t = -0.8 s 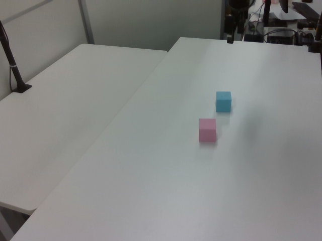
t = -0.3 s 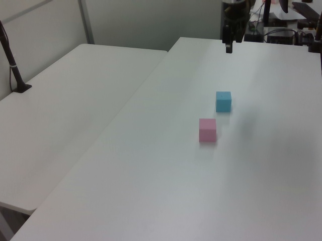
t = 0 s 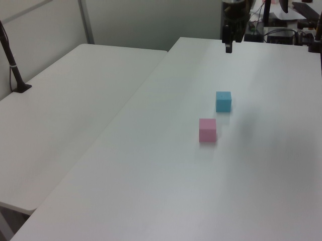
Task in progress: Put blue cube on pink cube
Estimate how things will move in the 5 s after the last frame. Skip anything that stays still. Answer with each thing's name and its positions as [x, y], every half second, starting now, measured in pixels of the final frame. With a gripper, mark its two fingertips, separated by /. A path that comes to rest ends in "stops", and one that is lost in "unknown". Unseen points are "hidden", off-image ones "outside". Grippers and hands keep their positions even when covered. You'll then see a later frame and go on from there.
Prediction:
blue cube: [223, 101] [223, 101] [223, 101] [223, 101] [223, 101] [222, 84] [222, 68] [213, 76] [208, 89] [209, 107] [208, 115]
gripper: [238, 43]/[229, 53] [236, 46]/[228, 56] [226, 71]/[219, 83] [225, 88]/[222, 101] [227, 96]/[225, 109] [225, 85]/[223, 94] [228, 61]/[224, 69] [217, 75]/[213, 84] [213, 86]/[209, 95] [214, 105]/[210, 115] [213, 113]/[209, 123]

